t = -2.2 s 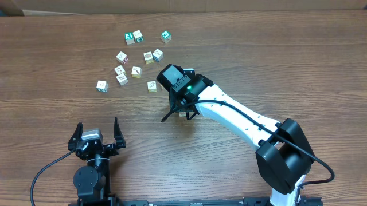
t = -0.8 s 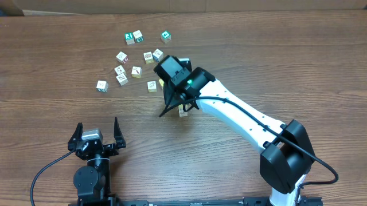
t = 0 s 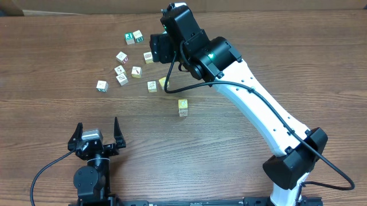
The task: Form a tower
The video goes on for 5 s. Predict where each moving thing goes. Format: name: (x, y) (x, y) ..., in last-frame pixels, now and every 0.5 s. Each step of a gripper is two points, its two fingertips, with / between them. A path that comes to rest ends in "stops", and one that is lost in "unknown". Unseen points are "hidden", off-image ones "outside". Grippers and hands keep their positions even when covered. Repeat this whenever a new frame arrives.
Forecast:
robot's right gripper: (153, 44)/(179, 40) (147, 35)/(179, 31) (147, 32)/(179, 28) (150, 33)/(178, 29) (148, 52)/(171, 45) (154, 49)/(167, 42) (161, 62)/(176, 55) (155, 85)/(169, 78) (158, 84)/(171, 77) (162, 86)/(170, 82) (163, 83)/(170, 79)

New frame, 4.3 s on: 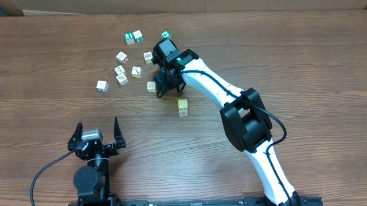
yellow-topped wooden block: hidden hidden hidden hidden hidden (213, 68) (212, 73) (217, 71) hidden hidden (217, 76)
robot's right gripper: (160, 88)/(172, 81) (162, 85)/(173, 79) (164, 83)/(170, 80) (165, 68)/(171, 65) (183, 65)/(190, 63) (211, 65)/(218, 65) (211, 72)/(217, 72) (214, 67)/(219, 68) (221, 68)/(227, 69) (222, 70)/(228, 71) (217, 74)/(224, 75)

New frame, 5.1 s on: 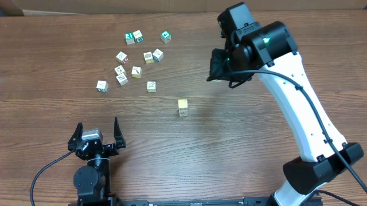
robot's right gripper: (214, 74)/(220, 75) (191, 90)/(197, 90) (182, 96)/(188, 96) (183, 97)/(189, 97) (183, 97)/(189, 97) (182, 97)/(188, 97) (182, 96)/(187, 96) (182, 96)/(188, 96) (183, 98)/(188, 98) stops

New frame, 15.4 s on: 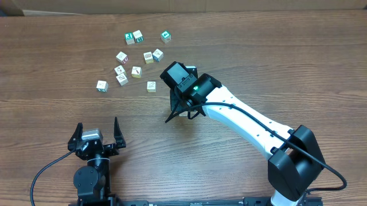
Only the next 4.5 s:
robot's right gripper: (180, 103)/(188, 102) (181, 103)/(188, 103) (180, 103)/(188, 103) (180, 103)/(189, 103) (173, 103)/(195, 103) (175, 94)/(200, 94) (171, 96)/(198, 97) (171, 106)/(195, 105) (173, 105)/(194, 106) (175, 106)/(194, 107)

